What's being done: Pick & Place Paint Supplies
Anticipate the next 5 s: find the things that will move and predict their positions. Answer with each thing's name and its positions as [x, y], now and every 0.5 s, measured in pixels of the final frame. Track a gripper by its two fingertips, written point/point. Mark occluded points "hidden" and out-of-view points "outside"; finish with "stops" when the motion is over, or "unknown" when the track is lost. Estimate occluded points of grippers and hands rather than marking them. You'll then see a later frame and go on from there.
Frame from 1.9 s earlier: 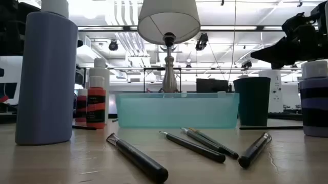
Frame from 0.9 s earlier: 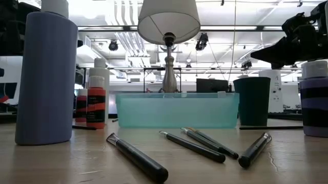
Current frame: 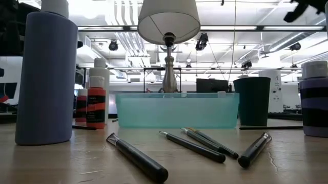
robot's right gripper: outside [243, 18]/[243, 18] [245, 38]/[251, 43] [240, 60]/[251, 65] [238, 60]/[250, 64] [238, 60]/[248, 63] [237, 60]/[247, 63] [237, 60]/[247, 63] [246, 57]/[255, 61] [245, 70]/[257, 72] [239, 72]/[251, 74]

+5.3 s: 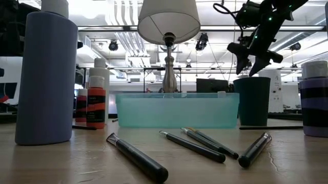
green paint bottle: [243, 100] [243, 100] [243, 100] [242, 99] [241, 96] [231, 44] [215, 32] [203, 48] [203, 67] [205, 86] [205, 92]
robot's right gripper: [236, 74]/[247, 76] [235, 81]/[248, 81] [237, 81]/[246, 82] [239, 81]/[244, 81] [240, 74]/[245, 75] [234, 24]/[238, 27] [216, 8]/[218, 12] [201, 27]/[205, 30] [196, 45]/[200, 47] [200, 61]/[204, 63] [203, 70]/[207, 72]

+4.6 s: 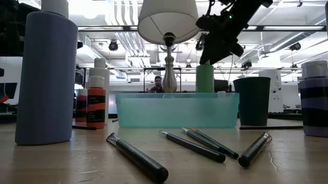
robot's right gripper: [200, 63]/[204, 65] [203, 71]/[207, 72] [199, 64]/[206, 67] [207, 41]/[214, 43] [223, 38]/[229, 40] [224, 48]/[231, 50] [229, 68]/[236, 69] [221, 81]/[226, 82] [217, 81]/[223, 83] [218, 84]/[224, 85] [218, 86]/[224, 88]

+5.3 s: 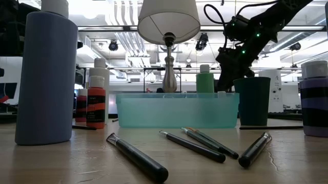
small red paint bottle with black stripes: [221, 107] [221, 107] hidden hidden hidden [225, 80] [221, 40] [202, 16] [191, 21] [180, 26] [182, 34]
robot's right gripper: [217, 87]/[223, 89] [217, 90]/[223, 91] [216, 96]/[221, 97] [217, 96]/[220, 96] [217, 93]/[220, 93] [224, 66]/[227, 67] [222, 28]/[225, 31] [202, 3]/[204, 8] [181, 11]/[183, 15] [181, 12]/[185, 16] [185, 36]/[191, 39]

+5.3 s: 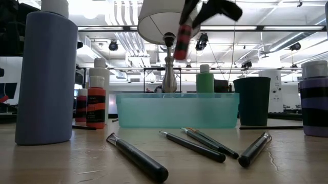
small red paint bottle with black stripes: [183, 39] [177, 59] [170, 78] [172, 92] [179, 102] [184, 106] [186, 107] [188, 107] [189, 106] [188, 102] [189, 107]
robot's right gripper: [180, 22]/[187, 26] [155, 40]/[163, 43] [165, 60]/[173, 61] [171, 79]/[178, 80] [179, 90]/[186, 90] [182, 92]/[189, 92] [184, 94]/[191, 93] [183, 95]/[194, 94] [183, 93]/[194, 93] [183, 87]/[192, 86] [183, 88]/[193, 87]

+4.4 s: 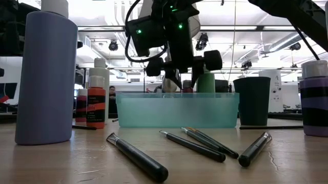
small red paint bottle with black stripes: [188, 101] [188, 106] [189, 107] [188, 107] [189, 107] stops
robot's right gripper: [183, 86]/[191, 85] [184, 88]/[193, 87] [182, 88]/[193, 87] [180, 85]/[190, 84] [178, 84]/[192, 82] [175, 59]/[187, 59] [171, 16]/[178, 18] outside outside [312, 35]/[312, 37] [305, 69]/[304, 73]

